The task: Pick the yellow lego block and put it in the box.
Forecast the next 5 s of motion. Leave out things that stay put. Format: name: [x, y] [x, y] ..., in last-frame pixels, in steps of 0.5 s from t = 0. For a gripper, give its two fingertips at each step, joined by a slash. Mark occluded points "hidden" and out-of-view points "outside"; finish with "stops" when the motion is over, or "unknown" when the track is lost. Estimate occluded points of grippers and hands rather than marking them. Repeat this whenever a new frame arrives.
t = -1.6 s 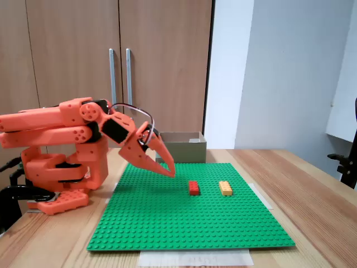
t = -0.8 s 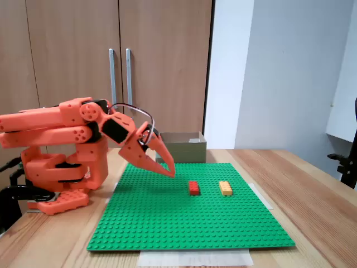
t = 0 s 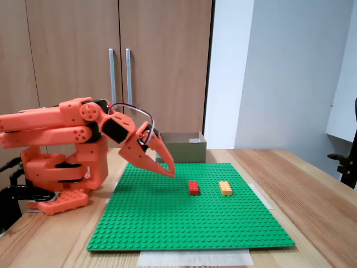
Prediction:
gripper: [171, 184]/[171, 184] [171, 184]/[171, 184] [171, 184]/[171, 184] [171, 184]/[171, 184] [171, 185]/[171, 185] [164, 181]/[164, 181] [167, 168]/[171, 167] [179, 162]/[194, 158] [196, 160]/[216, 155] [208, 168]/[230, 164] [212, 184]/[233, 182]

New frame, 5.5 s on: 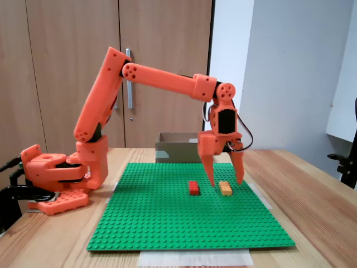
yellow lego block: [225, 188] [225, 188] [224, 189] [222, 189] [221, 176] [218, 144] [205, 114] [184, 108] [176, 123] [184, 136] [184, 142]
gripper: [215, 188]/[236, 187] [217, 189]/[238, 188] [218, 190]/[232, 189] [219, 191]/[225, 190] [216, 186]/[223, 185] [216, 149]/[222, 147] [202, 117]/[207, 114] [179, 109]/[181, 106] [173, 127]/[176, 125] [184, 138]/[187, 136] [181, 148]/[184, 146]

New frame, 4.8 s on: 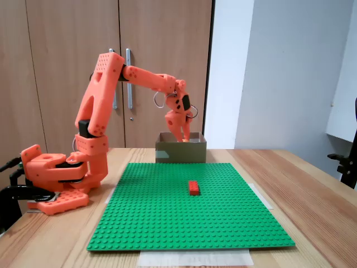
gripper: [183, 144]/[185, 142] [177, 152]/[180, 150] [176, 153]/[181, 150] [180, 143]/[183, 140] [184, 127]/[184, 126] [194, 112]/[194, 112] [210, 119]/[210, 119] [196, 144]/[196, 144] [183, 167]/[183, 167] [176, 179]/[176, 179] [173, 182]/[173, 182]

